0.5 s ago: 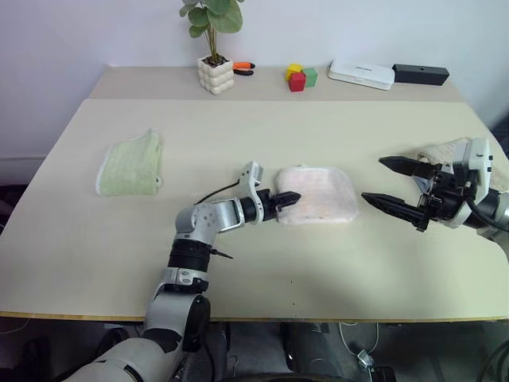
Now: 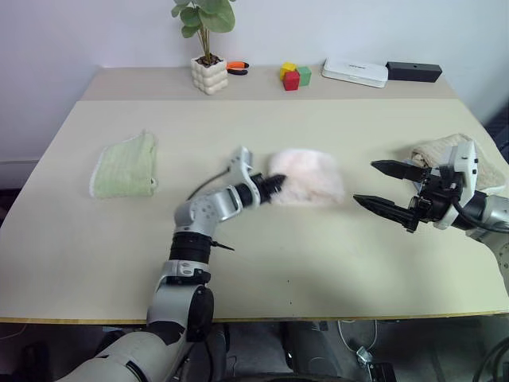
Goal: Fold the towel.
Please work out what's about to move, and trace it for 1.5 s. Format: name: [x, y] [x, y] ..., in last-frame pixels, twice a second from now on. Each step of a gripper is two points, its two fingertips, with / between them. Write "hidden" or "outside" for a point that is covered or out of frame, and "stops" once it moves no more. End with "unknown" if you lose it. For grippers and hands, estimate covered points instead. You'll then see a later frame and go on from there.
folded pink towel: [306, 177] [174, 81] [122, 125] [123, 155]
left gripper: [286, 177]/[285, 181] [165, 76]/[169, 81] [114, 118]/[117, 124] [127, 162]/[128, 166]
right gripper: [371, 163]/[353, 196] [344, 150]/[329, 182] [338, 147]/[324, 180] [338, 147]/[324, 179]

